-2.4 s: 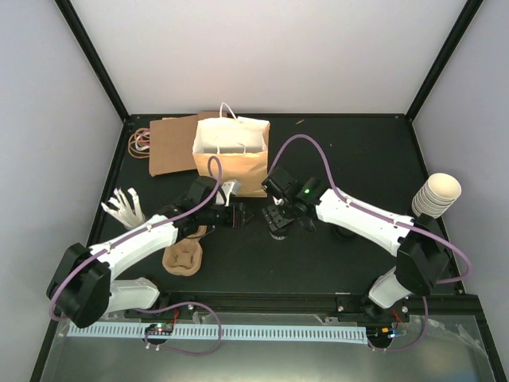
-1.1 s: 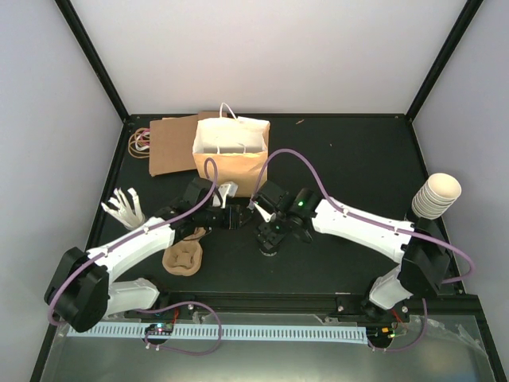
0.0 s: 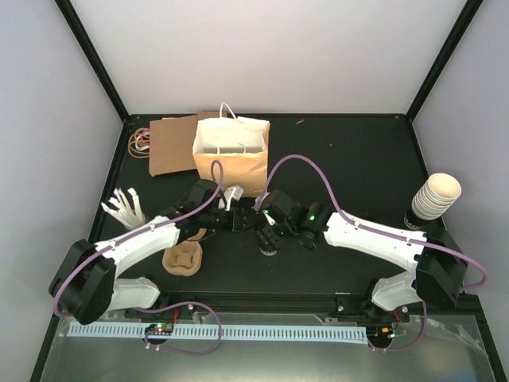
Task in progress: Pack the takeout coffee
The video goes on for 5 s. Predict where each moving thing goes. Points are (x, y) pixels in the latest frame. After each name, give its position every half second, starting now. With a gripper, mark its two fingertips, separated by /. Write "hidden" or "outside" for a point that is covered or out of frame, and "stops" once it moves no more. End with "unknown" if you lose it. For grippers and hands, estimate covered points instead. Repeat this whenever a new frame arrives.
robot's left gripper: (249, 223)/(258, 223) (250, 224)/(259, 224) (252, 222)/(260, 222) (254, 223)/(261, 223) (255, 223)/(261, 223) (249, 224)/(257, 225) (254, 226)/(262, 227) (258, 226)/(267, 227) (259, 226)/(268, 227) (259, 225)/(268, 227) (252, 220)/(270, 223)
robot's right gripper: (258, 236)/(276, 220) (258, 240)/(276, 223) (258, 240)/(276, 223) (258, 241)/(276, 224) (259, 242)/(277, 225) (258, 243)/(276, 226) (258, 243)/(276, 226) (258, 243)/(276, 226) (257, 244)/(279, 222) (258, 234)/(282, 212) (274, 222)/(301, 206)

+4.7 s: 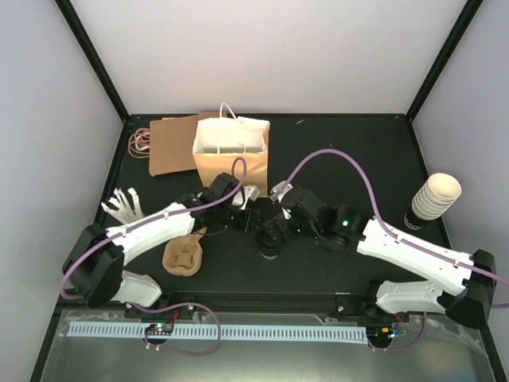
robot's left gripper: (255, 224)/(268, 226) (255, 219)/(275, 226) (256, 225)/(282, 239) (254, 226)/(281, 240) stops
robot's right gripper: (264, 226)/(291, 207) (291, 217)/(317, 209) (293, 224)/(315, 221) (292, 228)/(314, 225) (291, 227)/(311, 225) (288, 228)/(308, 227) (284, 232)/(303, 231) (289, 238)/(304, 239) (286, 237)/(301, 238) (283, 237)/(297, 238) (282, 239)/(294, 241)

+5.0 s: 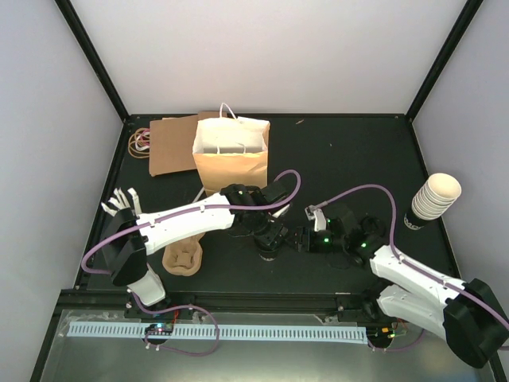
robot's right gripper: (282, 239)/(294, 241) (280, 239)/(291, 241) (276, 239)/(288, 239) (278, 240)/(290, 240) (281, 252)/(292, 252) (277, 248)/(286, 249) (276, 246)/(285, 248) (276, 244)/(283, 247) (277, 244)/(283, 247) (272, 244)/(277, 246) (268, 245)/(272, 247)

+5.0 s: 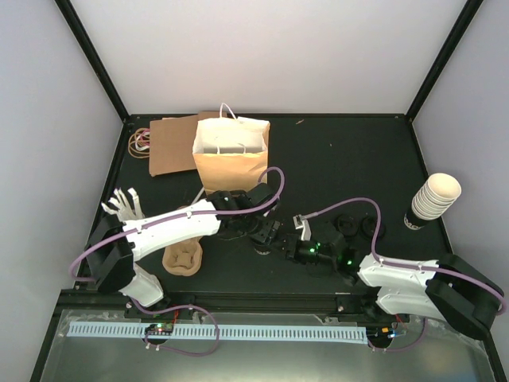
black lidded coffee cup: (263, 239) (261, 237) (260, 236) (260, 232) (267, 231) (269, 230) (270, 229) (273, 228) (275, 229) (276, 232) (275, 237)
robot's left gripper: (254, 228)/(275, 238) (253, 226)/(273, 236) (252, 225)/(272, 235) (252, 222)/(272, 231) (259, 221)/(279, 229) (260, 220)/(280, 228) (261, 220)/(281, 228) (265, 217)/(284, 225) (267, 216)/(288, 225) (264, 218)/(290, 231) (261, 223)/(287, 236)
robot's right gripper: (268, 245)/(272, 247) (264, 244)/(267, 246) (259, 243)/(262, 246) (257, 240)/(261, 243) (266, 238)/(269, 241) (268, 236)/(272, 239) (269, 236)/(273, 238) (283, 235)/(287, 237) (301, 244)/(308, 246) (303, 240)/(311, 242) (302, 238)/(313, 240)

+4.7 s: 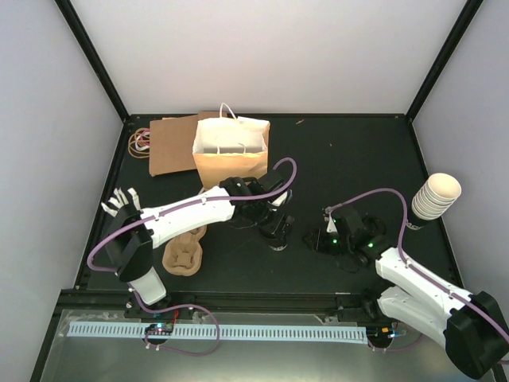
black lidded coffee cup: (276, 235) (274, 239) (273, 242) (271, 245) stops
robot's left gripper: (263, 220)/(289, 233) (261, 223)/(287, 236) (261, 225)/(287, 239) (261, 229)/(286, 244) (262, 230)/(287, 248) (263, 231)/(288, 249) (265, 225)/(290, 243) (254, 223)/(280, 238) (227, 232)/(251, 238) (232, 243)/(248, 244) (243, 249)/(253, 249)
robot's right gripper: (303, 238)/(312, 240) (301, 237)/(313, 239) (293, 227)/(309, 228) (283, 228)/(299, 229) (279, 235)/(292, 236) (279, 238)/(292, 238) (277, 238)/(291, 237) (279, 236)/(295, 234) (276, 224)/(297, 213) (278, 209)/(299, 191) (270, 218)/(291, 203)

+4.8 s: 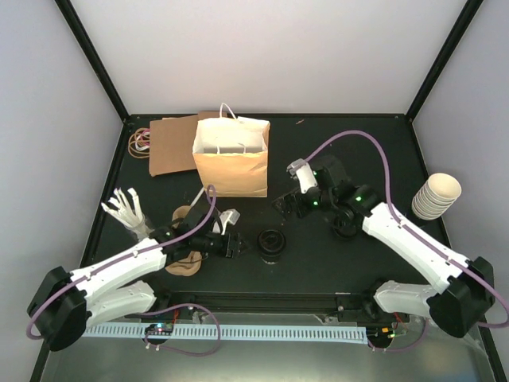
robot's left gripper: (241, 248)/(252, 248) (247, 248)/(256, 248) (248, 245)/(256, 245) (253, 238)/(261, 238) (247, 233)/(256, 232) (241, 244)/(251, 243) (242, 247)/(251, 246) stops
robot's right gripper: (273, 205)/(295, 191) (268, 236)/(285, 218) (264, 240)/(282, 222) (267, 245)/(285, 230) (266, 241)/(286, 225) (268, 240)/(282, 214) (279, 250)/(275, 217) (279, 252)/(269, 223) (280, 248)/(269, 220) (282, 252)/(271, 225) (280, 250)/(270, 226)

